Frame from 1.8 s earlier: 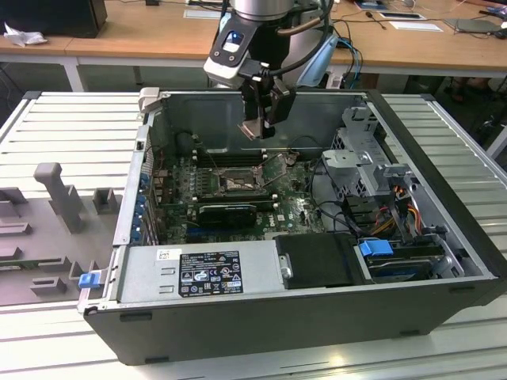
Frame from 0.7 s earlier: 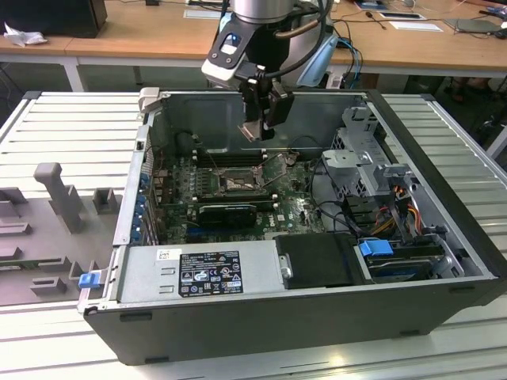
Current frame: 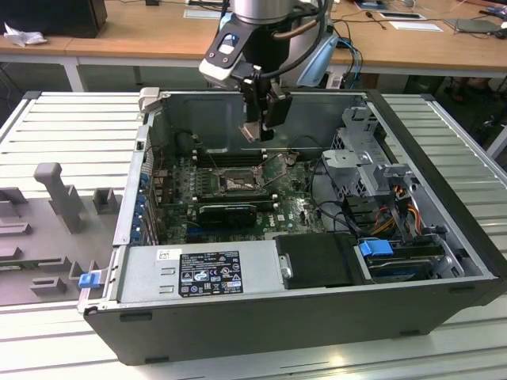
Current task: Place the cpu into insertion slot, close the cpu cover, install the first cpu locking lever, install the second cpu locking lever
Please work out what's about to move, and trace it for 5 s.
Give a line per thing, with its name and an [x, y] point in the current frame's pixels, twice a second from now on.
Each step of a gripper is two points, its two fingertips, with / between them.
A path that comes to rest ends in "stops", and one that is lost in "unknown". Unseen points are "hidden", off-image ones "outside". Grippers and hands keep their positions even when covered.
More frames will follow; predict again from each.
silver cpu chip: [256, 131] [255, 132] [254, 133] [254, 134] [254, 136] [253, 139] [253, 142] [253, 144] [252, 146] stops
gripper: [265, 141]/[254, 125] [265, 142]/[255, 126] [262, 143]/[254, 126] [262, 144]/[254, 127] [262, 146]/[253, 130] [262, 149]/[253, 132] [261, 152]/[253, 136] [261, 154]/[253, 138] [261, 156]/[252, 140] stops

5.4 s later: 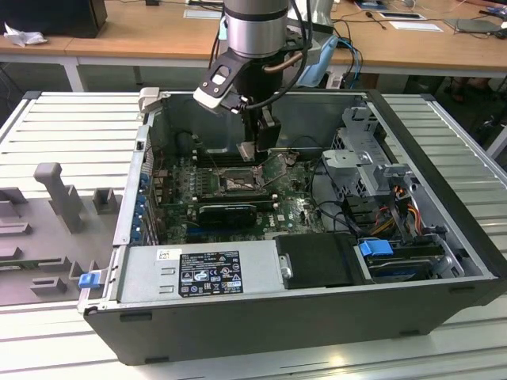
silver cpu chip: [252, 151] [252, 152] [252, 153] [252, 154] [252, 155] [251, 156] [251, 157] [251, 160] [250, 163] [248, 164] [246, 166]
gripper: [260, 161]/[252, 144] [260, 162]/[252, 145] [260, 163]/[252, 146] [260, 164]/[252, 147] [259, 164]/[251, 148] [259, 166]/[251, 149] [259, 167]/[251, 150] [259, 169]/[252, 153] [258, 173]/[252, 156] [256, 176]/[253, 159] [250, 177]/[247, 160]

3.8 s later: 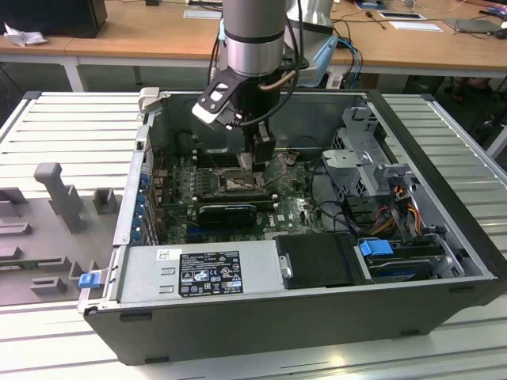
silver cpu chip: [250, 162] [248, 164] [246, 165] [244, 167] [242, 168] [241, 169] [241, 171] stops
gripper: [258, 172]/[252, 155] [257, 175]/[253, 158] [253, 177]/[250, 160] [247, 177]/[244, 160] [245, 178]/[243, 161] [245, 179]/[242, 163] [244, 180]/[242, 164] stops

